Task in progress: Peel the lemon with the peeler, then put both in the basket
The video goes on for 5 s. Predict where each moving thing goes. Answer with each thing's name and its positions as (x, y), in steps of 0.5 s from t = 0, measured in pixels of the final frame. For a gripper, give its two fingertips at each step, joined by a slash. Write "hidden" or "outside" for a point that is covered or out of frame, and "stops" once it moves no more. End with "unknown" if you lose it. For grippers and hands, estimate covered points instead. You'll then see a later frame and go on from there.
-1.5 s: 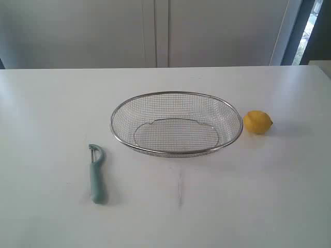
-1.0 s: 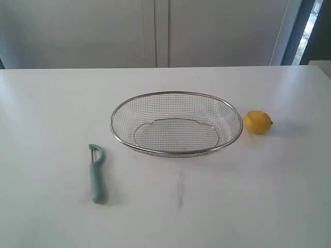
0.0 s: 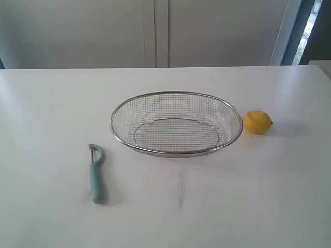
robot's right gripper: outside outside outside outside outside (299, 138)/(299, 138) (154, 130)/(154, 130) (91, 133)/(91, 133) (91, 143)/(92, 143) (79, 162)/(109, 153) (80, 178)/(109, 168)

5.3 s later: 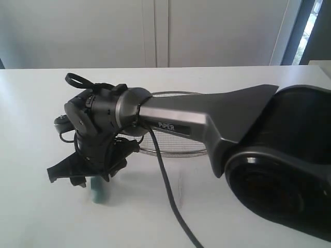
teal peeler: (97, 174) (101, 173) (100, 168) (102, 134) (189, 154) (259, 151) (329, 147) stops
robot's right gripper: (83, 182)/(110, 171) (91, 185)/(111, 177) (92, 180)/(105, 175) (95, 149)/(110, 142) (185, 169)/(199, 159) (302, 202)/(321, 196) outside stops

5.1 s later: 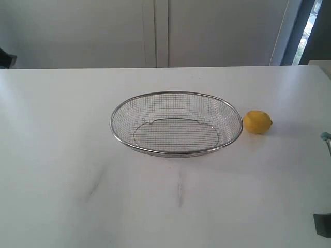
yellow lemon: (258, 122) (258, 122) (258, 122) (258, 122) (258, 122) (258, 122) hidden (258, 123) (259, 123) (264, 121) (262, 111)
oval wire mesh basket: (176, 124) (176, 124) (176, 124) (176, 124) (174, 123) (172, 122) (167, 120) (162, 119) stops
robot's left gripper: outside (19, 97)/(20, 98) (193, 101)/(193, 103) (247, 108)/(247, 110) (272, 104)/(270, 138) (268, 104)/(268, 136) (262, 107)/(262, 139) (261, 105)/(262, 136) (260, 110)/(262, 136) (271, 106)/(271, 134) (254, 95)/(259, 123)

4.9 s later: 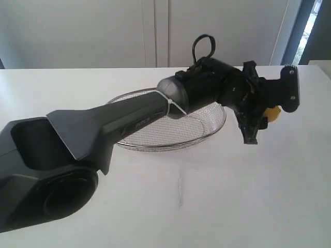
teal peeler: hidden hidden hidden hidden hidden hidden (218, 128) (191, 127) (173, 131) (158, 136) (146, 140)
yellow lemon: (266, 111) (245, 113) (221, 103) (182, 97) (139, 112) (117, 108) (109, 98) (107, 87) (109, 89) (112, 93) (114, 97)
robot's left gripper: (264, 96)/(268, 125) (244, 94)/(252, 123) (216, 89)/(228, 113) (169, 91)/(181, 110) (131, 112)/(136, 134) (106, 99)/(111, 122) (106, 91)/(112, 115) (99, 79)/(111, 97) (100, 81)/(113, 97) (108, 89)/(120, 109) (108, 88)/(120, 109)
robot's right gripper: outside outside outside outside outside outside (237, 143)/(254, 142) (201, 114)/(215, 113) (157, 155)/(168, 154) (146, 152)/(158, 153) (138, 154)/(151, 156)

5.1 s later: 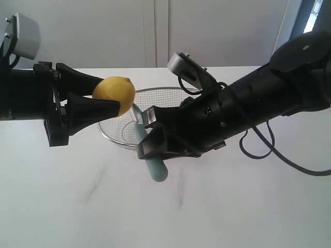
teal peeler: (146, 140) (144, 140) (143, 140) (150, 135) (157, 121) (177, 118) (180, 131) (147, 146) (146, 138) (155, 120) (165, 91)
robot's left gripper: (107, 88)/(119, 108) (107, 88)/(119, 108) (110, 95)/(122, 113) (110, 94)/(122, 112) (110, 93)/(122, 111) (111, 93)/(123, 111) (113, 90)/(125, 107) stops
robot's right gripper: (138, 154)/(151, 156) (136, 152)/(148, 156) (135, 153)/(148, 156) (135, 153)/(148, 157) (145, 138)/(157, 143) (183, 91)/(196, 96) (165, 152)/(177, 156) (139, 157)/(151, 163) (138, 147)/(149, 153) (143, 136)/(155, 142) (156, 102)/(168, 108)

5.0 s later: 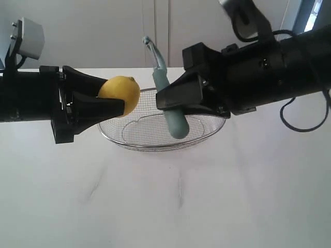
teal peeler: (165, 88) (216, 84) (177, 135) (165, 137) (152, 139) (149, 139) (152, 126) (165, 103) (194, 106) (202, 118) (173, 134)
robot's right gripper: (158, 100)/(169, 106) (206, 98)/(218, 103) (170, 145)/(182, 149) (150, 150)/(162, 154) (143, 151)/(155, 156) (140, 151)/(152, 155) (142, 138)/(154, 143) (159, 118)/(172, 121) (212, 86)/(225, 88) (199, 132)/(212, 136) (168, 143)/(180, 146)

